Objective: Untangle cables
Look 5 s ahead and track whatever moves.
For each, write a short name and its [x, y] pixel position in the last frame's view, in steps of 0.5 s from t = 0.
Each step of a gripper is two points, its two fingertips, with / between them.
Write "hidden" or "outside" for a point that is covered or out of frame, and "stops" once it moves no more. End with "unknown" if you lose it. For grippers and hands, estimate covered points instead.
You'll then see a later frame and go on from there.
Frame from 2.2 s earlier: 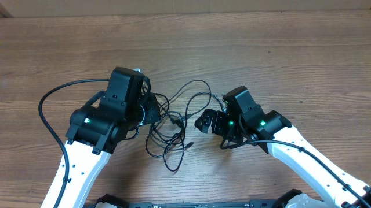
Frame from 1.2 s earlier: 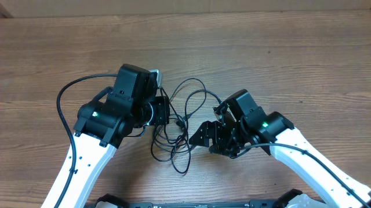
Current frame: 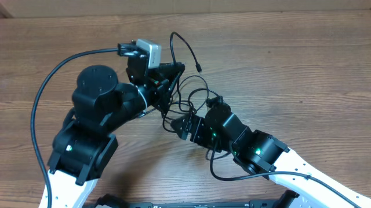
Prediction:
black cable with dark plug: [179, 92] [161, 87] [145, 84] [147, 97] [162, 113] [150, 118] [128, 106] [126, 90] [120, 92] [134, 84] [134, 98]
black cable with silver plug: [190, 110] [215, 107] [239, 105] [259, 109] [266, 116] [257, 115] [242, 114] [244, 115] [231, 121] [216, 131] [225, 130]
thin short black cable: [188, 101] [211, 100] [233, 101] [252, 107] [260, 113] [249, 113] [230, 113] [233, 111] [222, 114] [212, 119] [216, 119]
robot's left gripper: [181, 65]/[181, 65] [153, 55]/[154, 55] [72, 49]/[73, 49] [14, 67]/[14, 67] outside outside [33, 59]/[33, 59] outside [14, 22]/[14, 21] outside [29, 28]/[29, 27]
robot's right gripper: [174, 123]/[193, 131] [210, 128]/[210, 128] [274, 124]/[274, 124] [297, 130]/[297, 130] [302, 132]/[303, 133] [301, 128]/[302, 129] [243, 127]/[243, 127] [274, 137]/[275, 137] [235, 131]/[235, 131] [210, 147]/[210, 147] [243, 133]/[248, 136]

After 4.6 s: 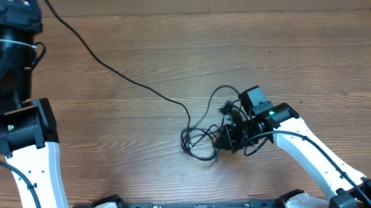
black cable with dark plug: [136, 83] [133, 101] [154, 127] [155, 129] [155, 128] [153, 125] [176, 111] [210, 81] hidden hidden hidden
black cable with silver plug: [214, 133] [226, 130] [228, 130] stops
robot's left gripper: outside [41, 39]/[41, 38] [106, 64]/[106, 64] [120, 59]/[120, 59] [126, 62]/[126, 62] [128, 63]/[128, 63] [121, 86]/[134, 67] [120, 111]/[138, 89] [118, 110]/[137, 89] [103, 113]/[126, 94] [101, 114]/[124, 95]
robot's right gripper: [218, 146]/[218, 146] [240, 132]/[248, 136] [225, 119]/[252, 123] [201, 126]/[221, 116] [188, 122]/[201, 103] [175, 146]/[183, 129] [183, 112]/[183, 112] [232, 15]/[232, 15] [209, 75]/[210, 75] [261, 14]/[261, 14] outside

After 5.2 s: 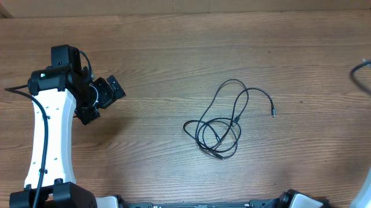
black cable with silver plug: [228, 127] [228, 127] [228, 127] [228, 127] [228, 127] [228, 127] [228, 127] [228, 127] [228, 127] [225, 128] [220, 131]
thin short black cable: [217, 120] [217, 120] [217, 120] [217, 120] [217, 120] [217, 120] [217, 120] [217, 120] [217, 120] [214, 119] [208, 117]
robot's right gripper: outside outside outside outside [290, 68]/[316, 75] [276, 115]/[301, 123] [248, 129]/[259, 138] [228, 129]/[239, 139] [214, 126]/[230, 140] [215, 133]/[221, 139] [198, 109]/[198, 109]

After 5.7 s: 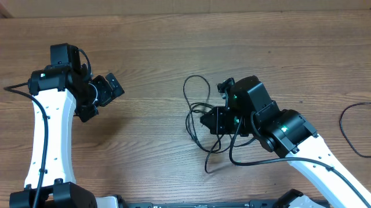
black cable with silver plug: [212, 134] [190, 132] [189, 130] [193, 128] [193, 128] [196, 126] [204, 128] [202, 112] stops
robot's left gripper: [99, 111]/[123, 92] [112, 101]/[132, 87] [154, 126]/[167, 119] [181, 127]/[194, 118] [177, 135]/[193, 121] [165, 118]/[181, 104] [157, 136]/[174, 123] [162, 147]/[179, 135] [184, 137]/[200, 126] [189, 134]/[203, 122] [190, 151]/[202, 127]
robot's right gripper: [202, 120]/[202, 120] [187, 112]/[187, 112] [194, 106]/[194, 106] [191, 109]/[192, 109] [192, 109]/[192, 109] [196, 110]/[196, 110] [203, 105]/[203, 105] [204, 85]/[204, 85] [197, 88]/[197, 88] [197, 91]/[197, 91] [197, 92]/[197, 92]

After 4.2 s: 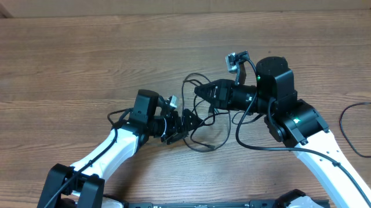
black cable with silver plug: [203, 113] [203, 113] [203, 111] [211, 103] [239, 81] [241, 82] [243, 82] [244, 79] [243, 79] stops
thin short black cable: [205, 113] [205, 113] [205, 113] [205, 113] [208, 111] [211, 111] [214, 111] [216, 112] [216, 113] stops
robot's left gripper: [188, 134]/[203, 123] [189, 136]/[203, 123] [193, 154]/[202, 127] [189, 151]/[199, 125] [184, 147]/[195, 123] [193, 133]/[204, 113] [203, 124]/[210, 100] [231, 121]/[234, 96] [249, 120]/[249, 98] [252, 129]/[255, 114] [233, 154]/[245, 131]
robot's right gripper: [197, 90]/[197, 90] [197, 91]/[197, 91] [197, 92]/[197, 92] [206, 68]/[206, 68] [257, 11]/[257, 11] [261, 1]/[261, 1] [251, 7]/[252, 7] [242, 23]/[242, 23] [239, 30]/[239, 30] [238, 33]/[238, 33] [237, 36]/[237, 36]

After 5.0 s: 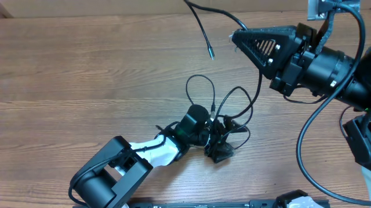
black cable with silver plug: [240, 81] [238, 78] [241, 83] [245, 89] [244, 103] [240, 122] [238, 130] stops
thin short black cable: [216, 115] [217, 116] [213, 117] [207, 115] [202, 110] stops
robot's left gripper: [233, 154]/[245, 131] [242, 144]/[250, 119] [255, 136]/[255, 134] [240, 132]/[241, 132] [196, 107]/[196, 103] [181, 95]/[179, 89] [181, 86]/[179, 68] [178, 99]/[205, 90] [161, 124]/[184, 116] [172, 131]/[188, 124] [180, 129]/[180, 129]
robot's right gripper: [237, 36]/[237, 36] [237, 37]/[237, 37] [236, 40]/[236, 40] [237, 54]/[237, 54] [309, 72]/[310, 72] [282, 82]/[288, 85] [280, 89]/[302, 100] [335, 140]/[364, 154] [329, 132]/[359, 148] [325, 131]/[356, 148] [323, 132]/[354, 148]

